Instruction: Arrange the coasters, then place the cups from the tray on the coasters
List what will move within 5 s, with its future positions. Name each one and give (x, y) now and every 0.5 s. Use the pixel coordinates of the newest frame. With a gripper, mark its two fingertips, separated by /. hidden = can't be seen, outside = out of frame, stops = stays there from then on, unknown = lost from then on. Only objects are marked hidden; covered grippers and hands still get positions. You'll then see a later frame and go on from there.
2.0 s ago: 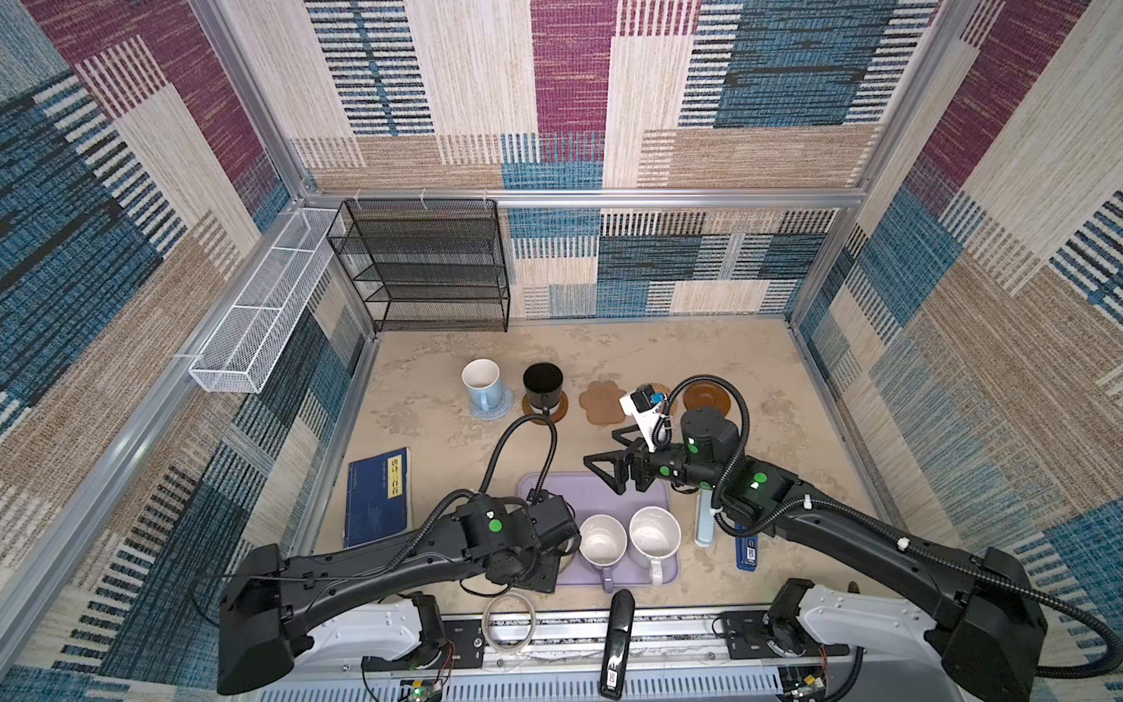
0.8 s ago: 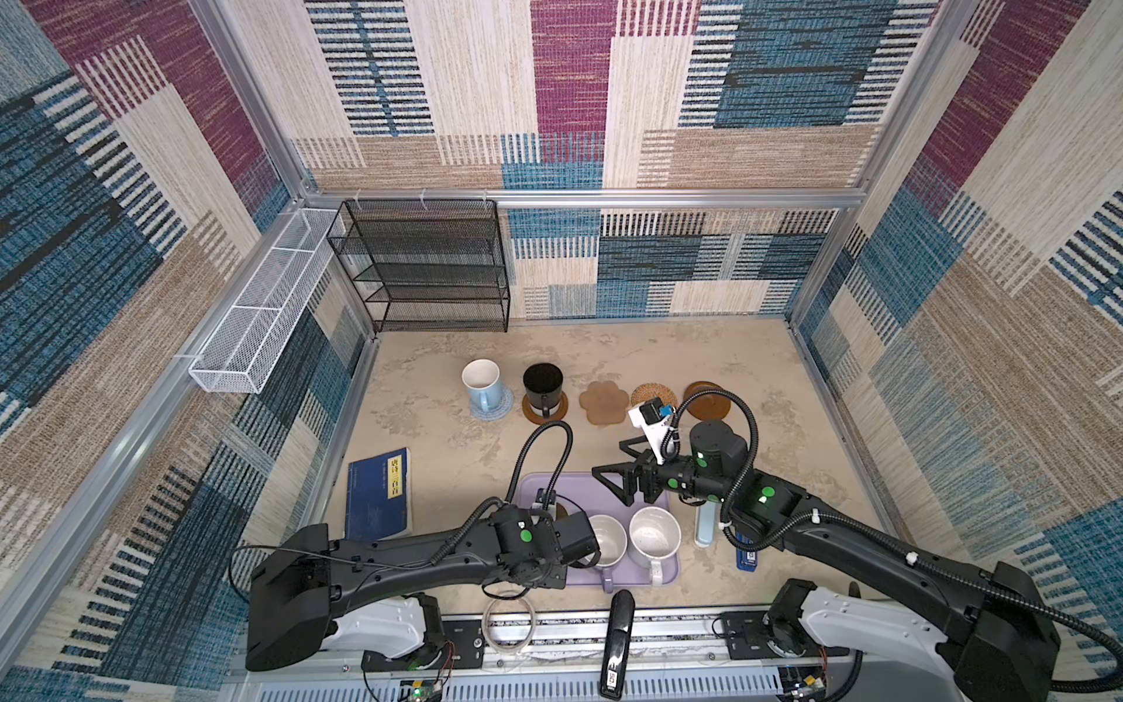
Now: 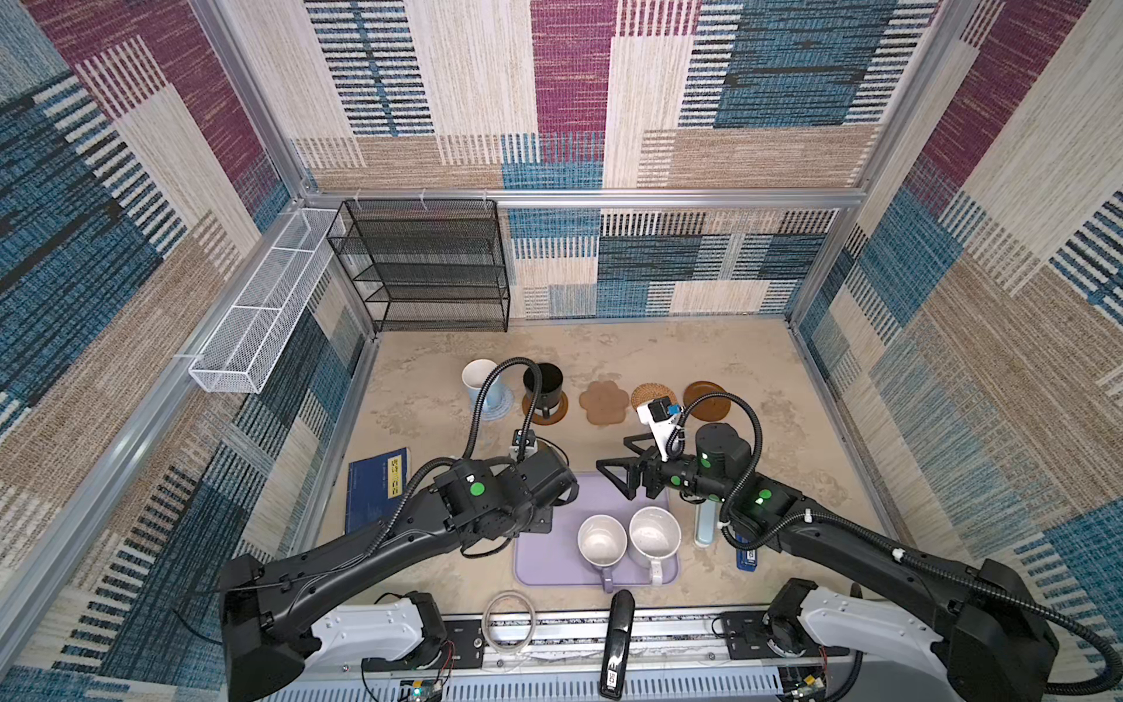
robot's left gripper: (526, 505)/(536, 506) (560, 458)/(569, 459) (586, 427)/(594, 428) (598, 408)/(606, 408) (599, 410)/(606, 410) (600, 413)/(607, 412) (604, 414)/(611, 414) (603, 416)/(615, 415) (591, 419)/(624, 416) (566, 429)/(608, 424) (530, 462)/(568, 456)
robot's right gripper: (597, 464)/(623, 442) (618, 429)/(644, 413) (639, 414)/(665, 409) (641, 411)/(669, 409) (646, 407)/(676, 405) (652, 408)/(684, 408) (652, 408)/(684, 408) (652, 411)/(684, 411) (651, 415)/(682, 415) (637, 419)/(668, 417) (618, 467)/(643, 458)

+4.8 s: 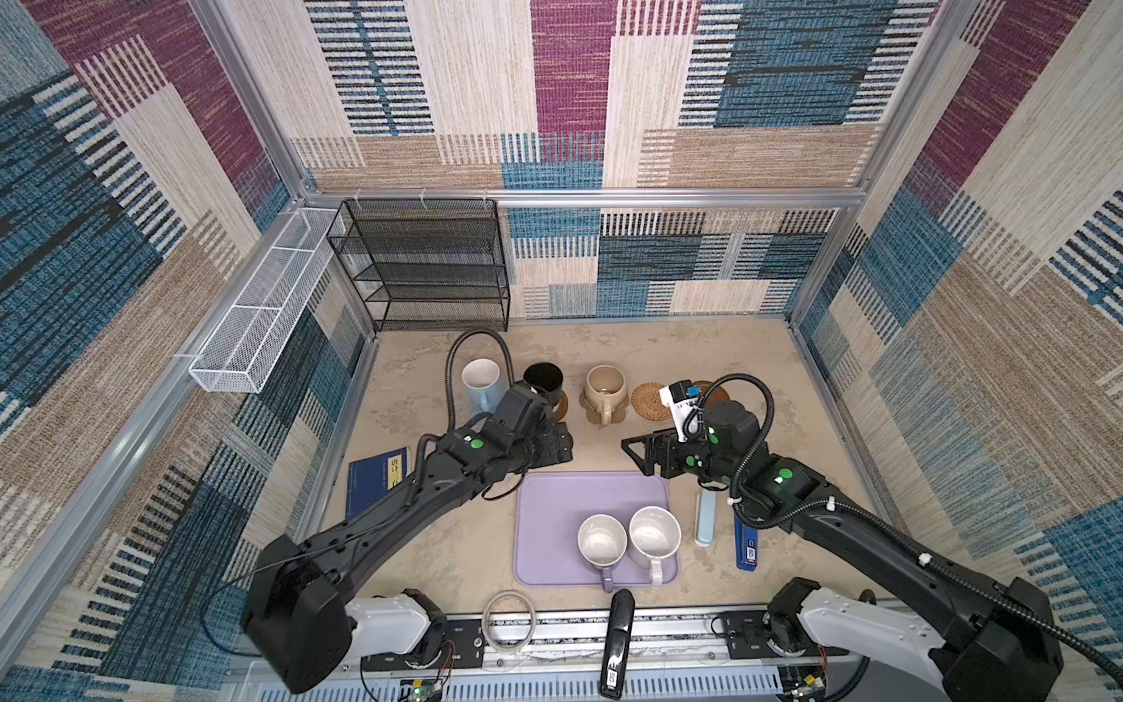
purple mug with white interior: (602, 544) (602, 544) (602, 544) (596, 535) (590, 525) (584, 516) (576, 502) (567, 497) (582, 465) (597, 433) (622, 415)
robot's left gripper: (533, 450)/(573, 442) (534, 487)/(570, 482) (536, 510)/(570, 502) (531, 514)/(565, 504) (529, 518)/(562, 505) (522, 515)/(559, 502) (515, 520)/(555, 507) (517, 520)/(555, 507) (524, 510)/(559, 496) (548, 462)/(582, 451) (577, 424)/(613, 412)
robot's right gripper: (622, 444)/(652, 437) (608, 512)/(627, 501) (605, 562)/(618, 553) (605, 577)/(618, 570) (594, 561)/(609, 554) (588, 545)/(603, 538) (583, 535)/(594, 529) (574, 529)/(581, 525) (576, 514)/(583, 510) (595, 466)/(602, 464) (654, 408)/(662, 407)

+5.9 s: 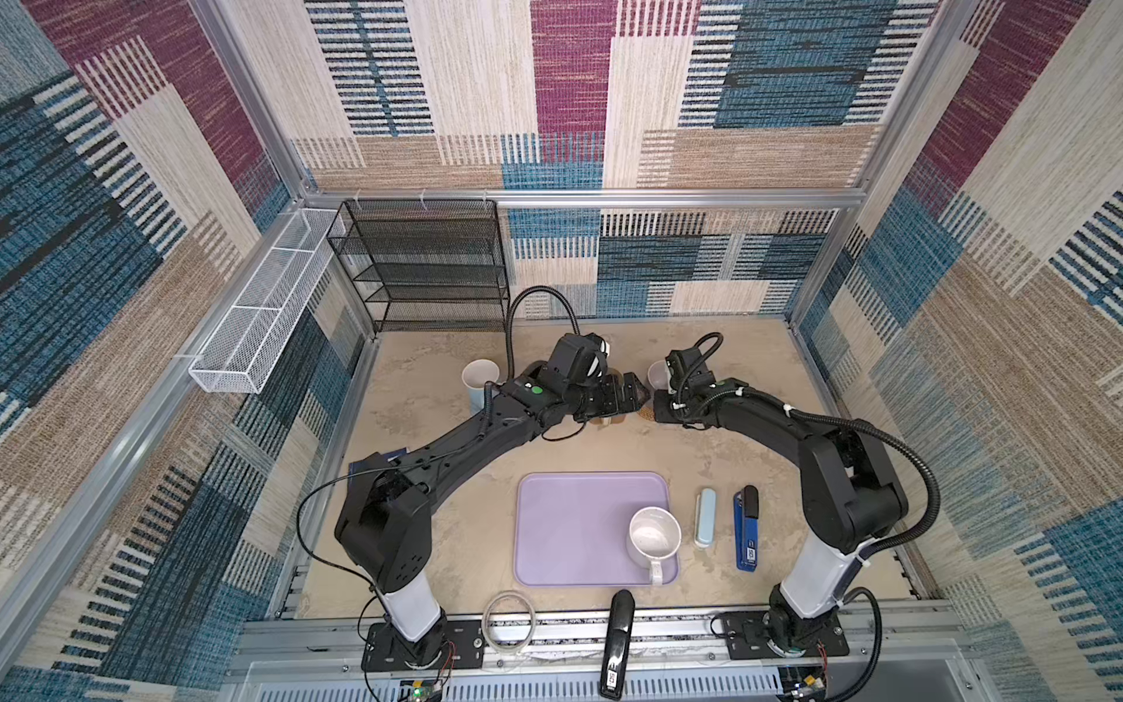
robot's left gripper: (610, 404)/(649, 395) (607, 409)/(646, 400) (604, 414)/(643, 404) (603, 415)/(642, 406) (600, 416)/(639, 407) (598, 417)/(637, 409) (589, 424)/(629, 415) (576, 449)/(615, 444) (569, 482)/(607, 476) stops
robot's right gripper: (660, 408)/(667, 408) (659, 407)/(665, 407) (658, 413)/(665, 413) (657, 416)/(664, 416) (657, 408)/(664, 408) (651, 410)/(667, 410) (649, 402)/(674, 403) (643, 431)/(686, 428) (651, 521)/(688, 513) (653, 566)/(693, 556) (645, 570)/(674, 563)

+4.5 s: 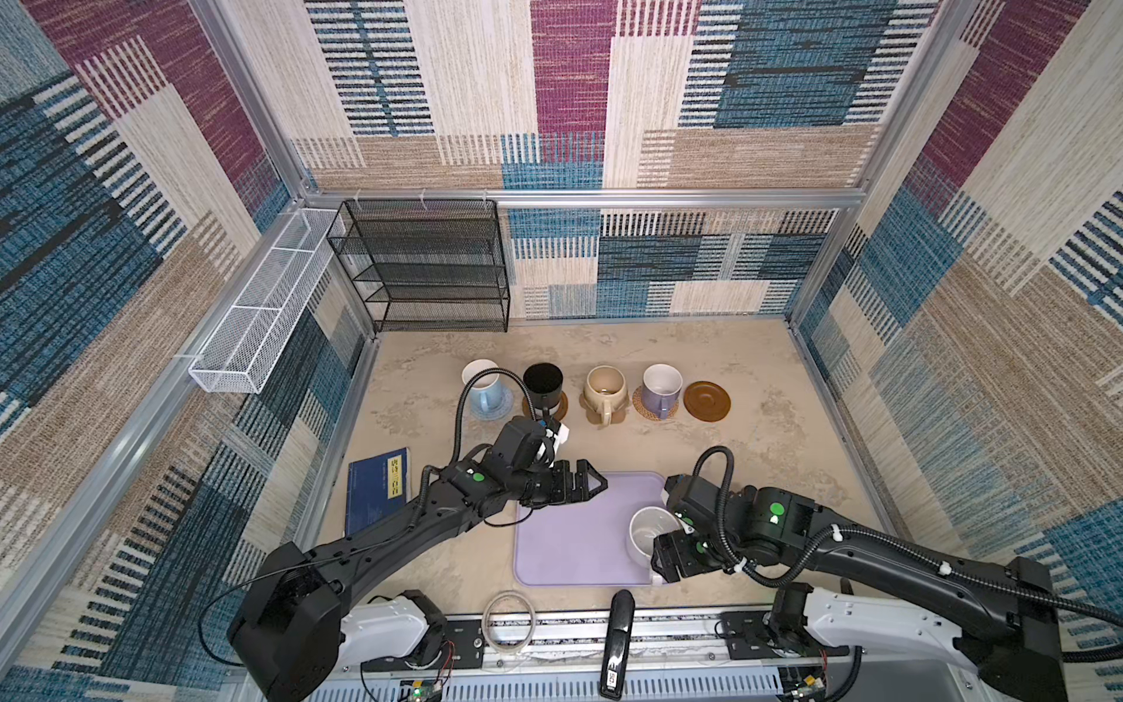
white mug: (654, 539) (654, 539) (649, 519) (646, 512) (642, 506) (644, 492) (661, 454) (683, 424) (705, 394) (722, 372) (718, 383)
robot's left gripper: (570, 492)/(606, 485) (574, 489)/(610, 481) (578, 492)/(613, 482) (579, 498)/(613, 487) (577, 499)/(611, 487) (576, 496)/(610, 485) (587, 456)/(619, 447) (601, 424)/(636, 416) (618, 405)/(654, 397) (626, 406)/(662, 396) (627, 407)/(663, 397)
robot's right gripper: (653, 566)/(693, 556) (645, 570)/(674, 563) (651, 551)/(667, 546) (649, 543)/(659, 540) (646, 541)/(655, 538) (648, 531)/(656, 528) (660, 480)/(669, 478) (697, 417)/(707, 417) (722, 401)/(731, 401) (716, 398)/(725, 398) (715, 406)/(723, 407)

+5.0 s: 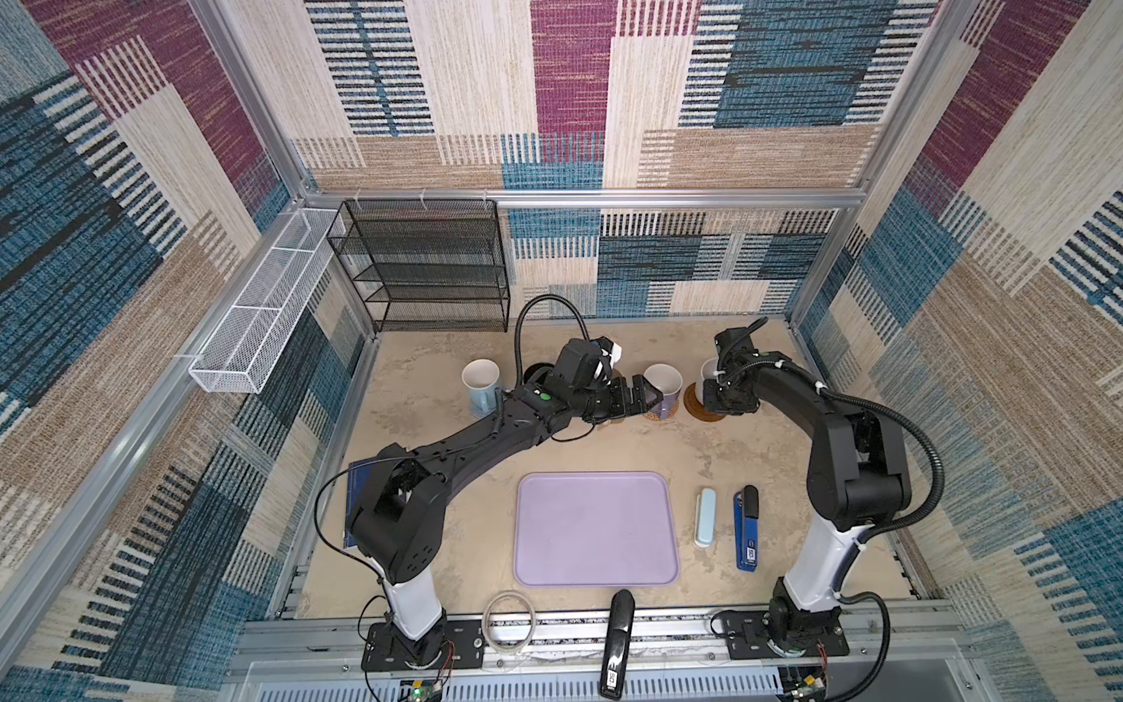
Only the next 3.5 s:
robot's left gripper: (627, 407)/(663, 397) (624, 410)/(660, 401) (623, 412)/(659, 402) (601, 417)/(638, 409) (481, 422)/(528, 414) (420, 436)/(466, 433) (413, 440)/(458, 435) (419, 421)/(463, 418)
robot's right gripper: (715, 406)/(723, 407) (713, 405)/(722, 406) (711, 406)/(722, 408) (709, 401)/(738, 405) (709, 395)/(752, 405) (716, 403)/(761, 407) (727, 410)/(773, 413) (725, 409)/(770, 411)

